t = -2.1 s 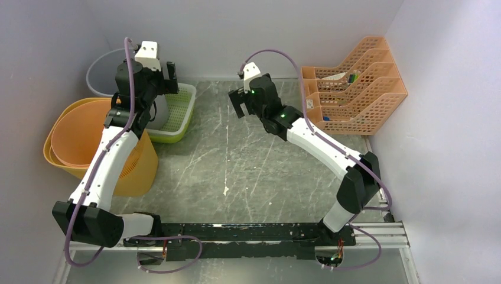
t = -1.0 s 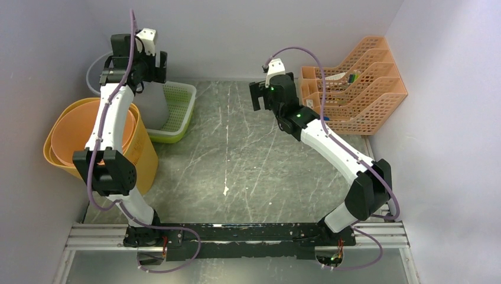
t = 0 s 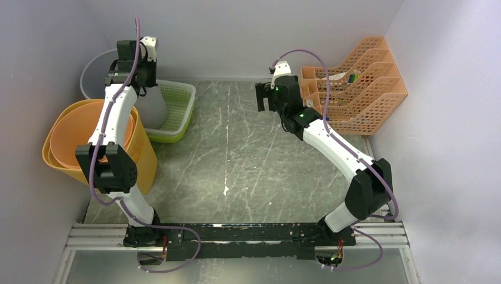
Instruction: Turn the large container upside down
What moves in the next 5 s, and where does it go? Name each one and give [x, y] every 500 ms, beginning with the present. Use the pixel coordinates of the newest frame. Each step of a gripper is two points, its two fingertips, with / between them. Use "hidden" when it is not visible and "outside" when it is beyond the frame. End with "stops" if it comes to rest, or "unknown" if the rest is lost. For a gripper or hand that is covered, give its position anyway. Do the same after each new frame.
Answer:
grey round bin: [126, 89] [124, 65] [167, 63] [239, 117] [270, 139] [285, 151] [287, 152] [283, 140] [279, 141] [279, 142] [288, 144]
robot's left gripper: [152, 79]/[153, 79] [153, 48]/[154, 48] [186, 56]/[187, 56] [245, 112]/[246, 113] [253, 128]/[253, 128] [266, 140]/[266, 139] [262, 135]/[262, 135] [245, 140]/[245, 136] [243, 157]/[245, 148] [237, 156]/[242, 149] [245, 134]/[258, 129]
robot's right gripper: [261, 97]/[285, 92] [266, 96]/[289, 93] [302, 87]/[325, 92] [307, 86]/[330, 93] [312, 86]/[335, 94] [314, 86]/[337, 94] [315, 88]/[338, 96] [315, 88]/[337, 96] [313, 88]/[336, 96] [312, 82]/[335, 89] [311, 73]/[334, 80]

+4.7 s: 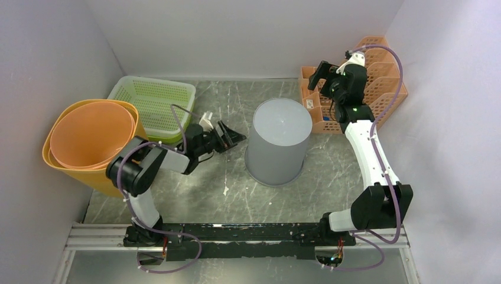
grey round bin: [279, 142] [297, 147] [335, 158] [357, 166] [362, 168] stops
robot's left gripper: [237, 144]/[246, 138] [251, 145]/[265, 142] [289, 151]/[304, 151] [310, 160]/[324, 163] [281, 148]/[296, 156] [222, 76]/[244, 86] [126, 72]/[153, 70] [111, 102]/[138, 96] [116, 121]/[139, 114] [111, 121]/[133, 113] [113, 122]/[131, 114]
robot's right gripper: [311, 77]/[334, 84] [312, 69]/[336, 75] [314, 63]/[337, 70] [314, 63]/[338, 70] [311, 70]/[334, 76] [293, 82]/[315, 86] [262, 98]/[284, 98] [259, 108]/[281, 106] [261, 112]/[283, 110] stops

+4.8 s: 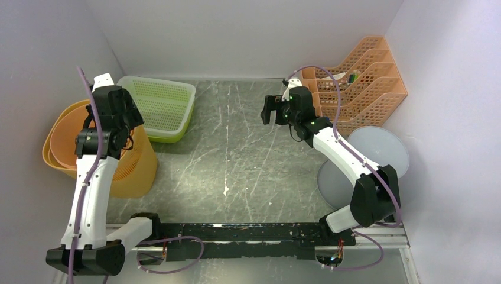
orange capybara bucket: [97, 143] [93, 141] [70, 122] [52, 104] [96, 72] [153, 72] [207, 85] [238, 104] [268, 122] [286, 140] [278, 133]
large yellow slotted bin: [101, 149] [99, 148] [97, 144] [95, 141] stops
robot's left gripper: [112, 123]/[132, 115] [118, 115]/[127, 111] [117, 108]/[117, 108] [83, 74]/[83, 74] [99, 57]/[99, 57] [153, 72]/[153, 72] [200, 72]/[200, 72] [241, 95]/[241, 95] [263, 108]/[263, 108] [266, 121]/[266, 121] [250, 117]/[250, 117]
robot's right gripper: [261, 114]/[283, 112] [263, 113]/[285, 111] [265, 111]/[288, 109] [265, 111]/[287, 110] [272, 100]/[296, 101] [304, 73]/[327, 80] [304, 71]/[327, 78] [308, 71]/[331, 79] [311, 72]/[333, 80] [311, 75]/[333, 83] [310, 77]/[332, 84]

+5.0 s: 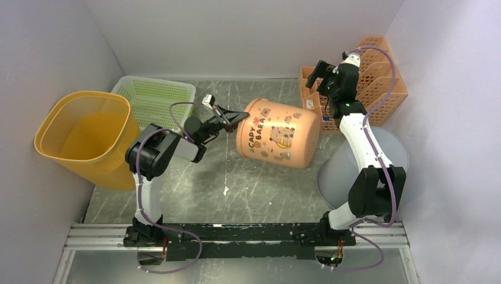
orange capybara bucket: [278, 133] [274, 129] [271, 125] [271, 116] [266, 118] [265, 118] [265, 118] [280, 99] [279, 82] stops
robot's left gripper: [249, 117]/[249, 117] [238, 113]/[238, 113] [239, 113]/[239, 112] [235, 121]/[236, 119] [229, 135]/[233, 133] [233, 147]/[239, 147] [238, 147]/[247, 149] [254, 119]/[265, 120] [251, 94]/[262, 93] [233, 90]/[246, 91] [177, 74]/[197, 76]
robot's right gripper: [310, 77]/[332, 84] [308, 76]/[330, 84] [306, 80]/[328, 87] [305, 81]/[326, 88] [303, 81]/[324, 87] [304, 80]/[326, 86] [305, 76]/[327, 82] [306, 75]/[328, 82] [307, 76]/[329, 83] [306, 76]/[327, 83] [297, 85]/[318, 91]

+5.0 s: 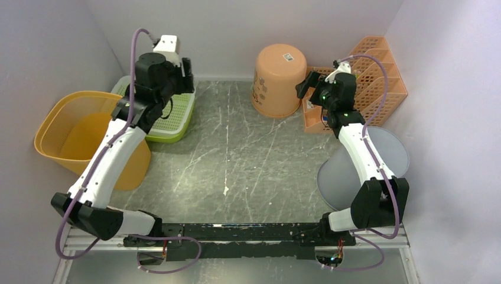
large yellow slotted bin: [95, 140] [95, 140] [94, 140] [94, 146] [120, 144] [177, 134] [237, 145] [270, 157] [264, 152] [250, 142] [250, 132]
robot's left gripper: [174, 75]/[193, 77] [127, 105]/[148, 102] [111, 120]/[132, 116] [127, 118]/[127, 118] [138, 110]/[138, 110] [176, 99]/[176, 99] [219, 117]/[219, 117] [257, 124]/[257, 124] [237, 130]/[237, 130] [222, 118]/[222, 118] [215, 110]/[215, 110]
robot's right gripper: [297, 86]/[317, 92] [292, 90]/[312, 94] [291, 90]/[312, 95] [292, 90]/[313, 94] [294, 91]/[315, 95] [299, 87]/[321, 92] [310, 85]/[332, 92] stops

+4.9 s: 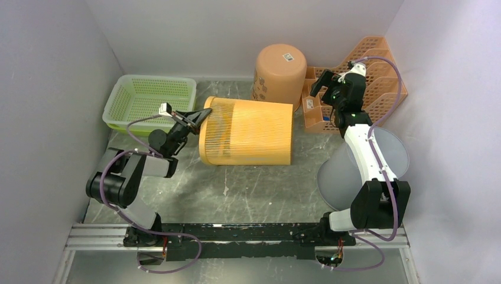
large yellow slotted bin: [247, 132] [274, 136] [262, 130] [251, 125] [241, 130] [235, 150] [234, 161] [234, 161] [235, 161] [248, 165] [273, 164]
robot's left gripper: [212, 110]/[212, 110] [242, 108]/[242, 108] [233, 113]/[233, 113] [209, 122]/[209, 122] [204, 138]/[204, 138] [206, 156]/[207, 150] [207, 156]/[208, 145] [203, 127]/[210, 120] [193, 149]/[208, 145] [193, 174]/[211, 173] [221, 172]/[237, 171]

